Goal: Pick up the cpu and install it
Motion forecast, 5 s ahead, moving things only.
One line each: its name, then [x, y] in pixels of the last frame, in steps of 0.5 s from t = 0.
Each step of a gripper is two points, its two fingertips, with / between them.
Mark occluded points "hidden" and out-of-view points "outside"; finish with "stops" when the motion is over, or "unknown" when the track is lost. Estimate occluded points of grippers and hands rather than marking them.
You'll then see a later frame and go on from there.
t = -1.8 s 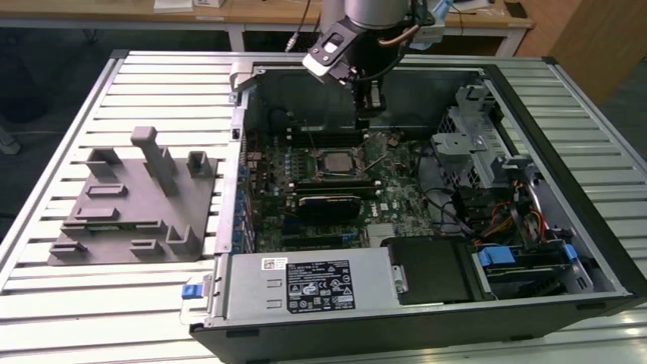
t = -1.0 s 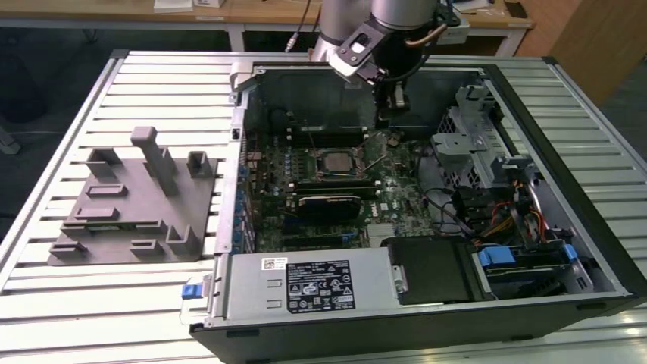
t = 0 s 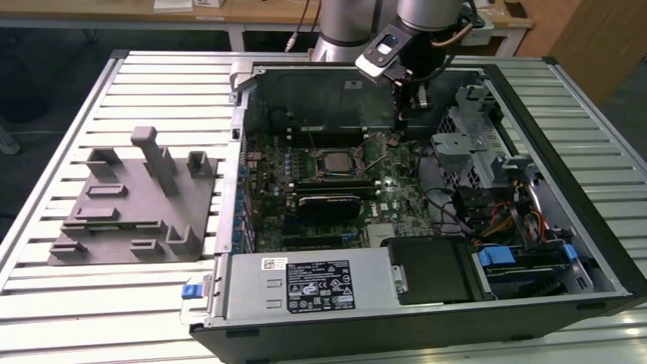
gripper: [398, 132]/[398, 132] [398, 132]/[398, 132] [398, 134]/[397, 134] [397, 136]/[397, 136] [397, 138]/[397, 138] [396, 140]/[396, 139] [396, 142]/[396, 142] [395, 144]/[395, 144] [394, 146]/[394, 146] stops

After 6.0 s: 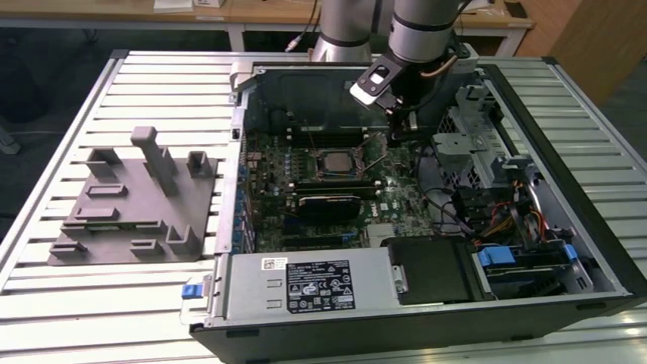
metal CPU socket locking lever: [376, 162] [373, 161] [370, 160] [368, 159] [365, 158] [363, 158] [361, 158] [359, 158] stops
gripper: [391, 149]/[391, 149] [388, 149]/[388, 149] [384, 149]/[383, 149] [379, 149]/[379, 149] [375, 149]/[375, 149] [371, 149]/[371, 149] [366, 149]/[366, 149] [362, 149]/[362, 149] [358, 149]/[358, 149] stops

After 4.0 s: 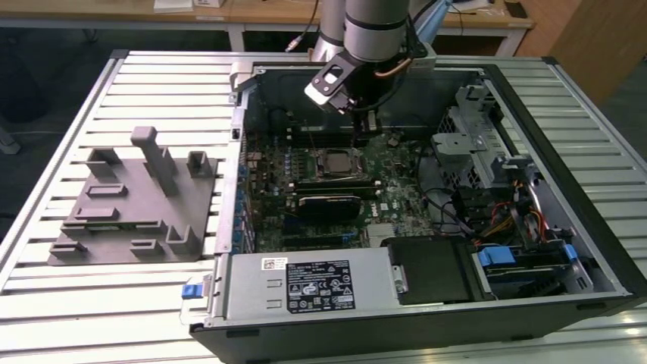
gripper: [358, 149]/[358, 149] [358, 149]/[358, 149] [353, 149]/[353, 149] [350, 150]/[350, 150] [345, 151]/[345, 150] [342, 151]/[342, 151] stops

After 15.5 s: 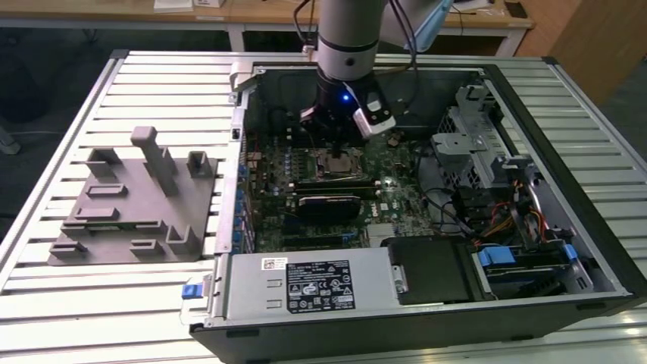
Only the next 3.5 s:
gripper: [336, 158]/[336, 158] [332, 159]/[332, 159] [330, 160]/[330, 160] [328, 162]/[328, 162] [326, 163]/[325, 163] stops

